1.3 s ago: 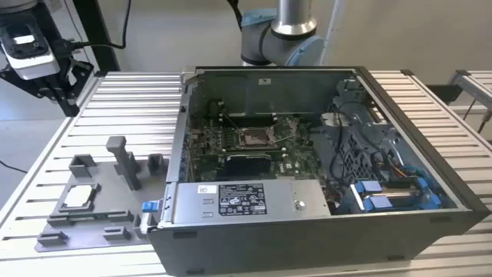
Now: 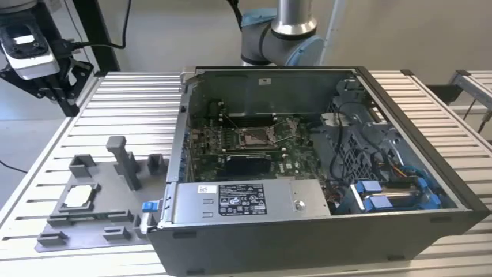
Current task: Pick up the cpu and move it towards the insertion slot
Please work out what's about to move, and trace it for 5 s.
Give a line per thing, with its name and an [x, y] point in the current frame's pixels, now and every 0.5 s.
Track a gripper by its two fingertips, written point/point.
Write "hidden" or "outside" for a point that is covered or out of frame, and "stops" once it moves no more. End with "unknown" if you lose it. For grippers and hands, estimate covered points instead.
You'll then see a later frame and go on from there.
gripper: [72, 111]/[72, 111] [68, 111]/[68, 111] [62, 116]/[62, 116] [58, 124]/[58, 124] [54, 127]/[54, 127] [54, 127]/[54, 127] [78, 121]/[22, 122] [78, 122]/[21, 122] stops

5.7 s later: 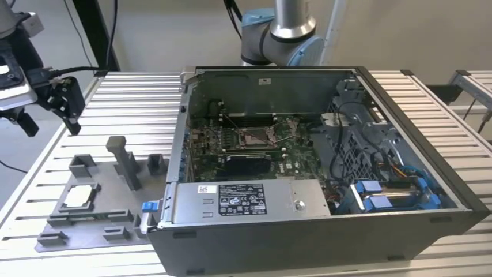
gripper: [79, 126]/[24, 127] [81, 129]/[26, 130] [82, 132]/[28, 133] [84, 136]/[30, 137] [85, 140]/[32, 141] [86, 143]/[34, 144] [87, 146]/[36, 148] [88, 150]/[38, 151] [89, 153]/[39, 154] stops

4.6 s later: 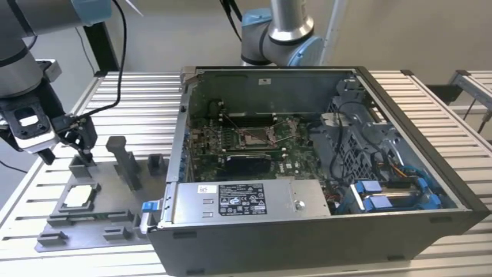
gripper: [90, 155]/[40, 156] [90, 155]/[40, 156] [89, 156]/[40, 158] [89, 159]/[40, 160] [89, 160]/[40, 162] [89, 161]/[41, 163] [89, 162]/[41, 163] [89, 163]/[41, 164] [89, 164]/[41, 166] [88, 166]/[41, 167] [88, 169]/[41, 170]

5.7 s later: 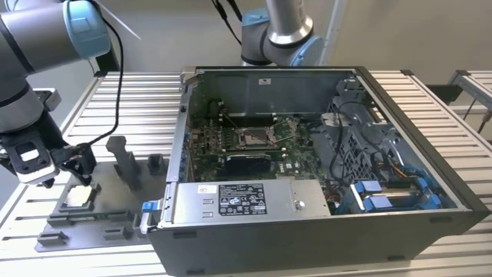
gripper: [87, 178]/[39, 180] [91, 181]/[43, 183] [92, 185]/[43, 187] [93, 187]/[45, 189] [94, 188]/[46, 191] [94, 190]/[47, 193] stops

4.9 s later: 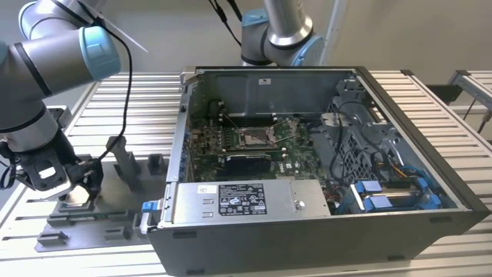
silver square CPU: [78, 195] [78, 195] [78, 195] [77, 195] [77, 195] [76, 194] [74, 191] [71, 188] [68, 185] [65, 181] [61, 176]
gripper: [96, 190]/[49, 193] [96, 190]/[49, 193] [96, 190]/[49, 193] [75, 195]/[75, 195] [76, 195]/[76, 195] [75, 194]/[75, 194] [73, 191]/[73, 191] [71, 188]/[71, 188] [69, 185]/[69, 185] [67, 182]/[67, 182] [62, 175]/[62, 175]

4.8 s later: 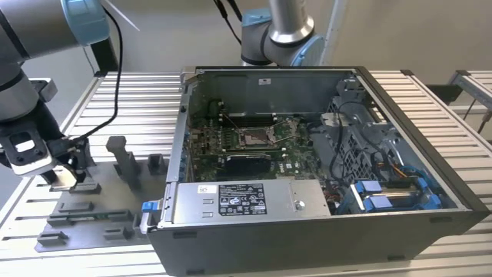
silver square CPU: [63, 178] [57, 171] [51, 164] [45, 156] [39, 148] [32, 140] [26, 133] [20, 126] [15, 118] [12, 114] [12, 113]
gripper: [64, 178]/[64, 178] [59, 171]/[59, 171] [54, 163]/[54, 163] [48, 155]/[48, 155] [42, 145]/[42, 145] [37, 138]/[37, 138] [32, 132]/[32, 132] [28, 124]/[28, 124] [22, 116]/[22, 116] [19, 112]/[19, 112] [20, 112]/[20, 112]

